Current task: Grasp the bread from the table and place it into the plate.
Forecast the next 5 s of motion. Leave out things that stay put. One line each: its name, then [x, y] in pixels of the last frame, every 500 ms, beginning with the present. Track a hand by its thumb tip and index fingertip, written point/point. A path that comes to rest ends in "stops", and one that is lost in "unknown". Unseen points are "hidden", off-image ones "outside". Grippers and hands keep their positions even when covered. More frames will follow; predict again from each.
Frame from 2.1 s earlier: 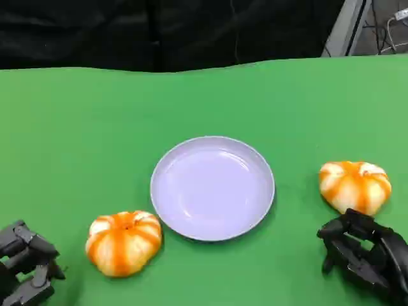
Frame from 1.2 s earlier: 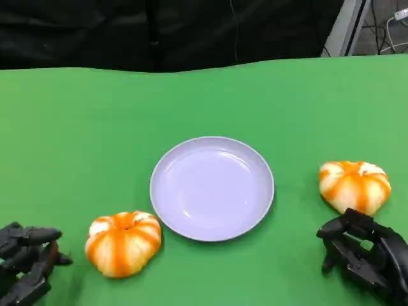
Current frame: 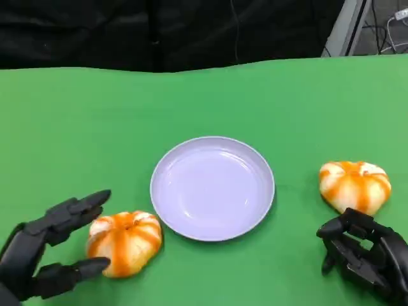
orange striped bread bun: [124, 244] [124, 244] [124, 244] [119, 241] [113, 238] [108, 235] [113, 218] [118, 200] [145, 183] [175, 180] [201, 183]
hand on the left: [109, 261]/[110, 193] [146, 279]/[154, 208] [150, 281]/[157, 212] [142, 272]/[151, 216] [135, 262]/[145, 219] [127, 252]/[138, 222] [136, 241]/[143, 214] [145, 230]/[148, 206] [173, 217]/[176, 194] [200, 213]/[205, 192] [221, 212]/[229, 191]

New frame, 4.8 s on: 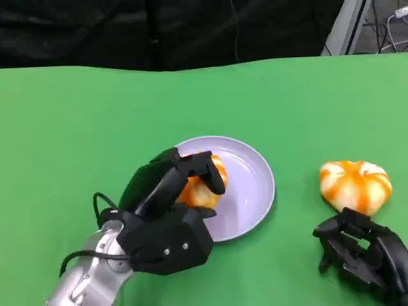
orange striped bread bun: [194, 182] [211, 184] [212, 189] [213, 194] stops
hand on the left: [215, 213]/[222, 192] [230, 210]/[240, 189] [226, 195]/[230, 157] [222, 179]/[221, 125] [197, 161]/[193, 98] [134, 161]/[136, 100] [113, 174]/[113, 117] [100, 187]/[100, 132] [49, 240]/[48, 192] [52, 238]/[47, 189] [67, 238]/[55, 191]

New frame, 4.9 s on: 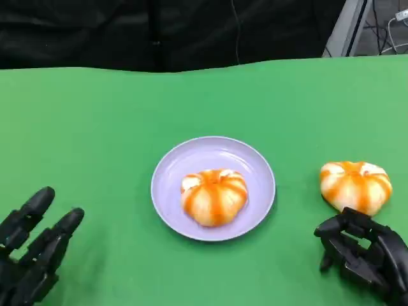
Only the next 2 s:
hand on the left: [65, 237]/[51, 189] [76, 242]/[72, 202] [74, 247]/[80, 208] [60, 253]/[79, 249] [62, 254]/[80, 250]

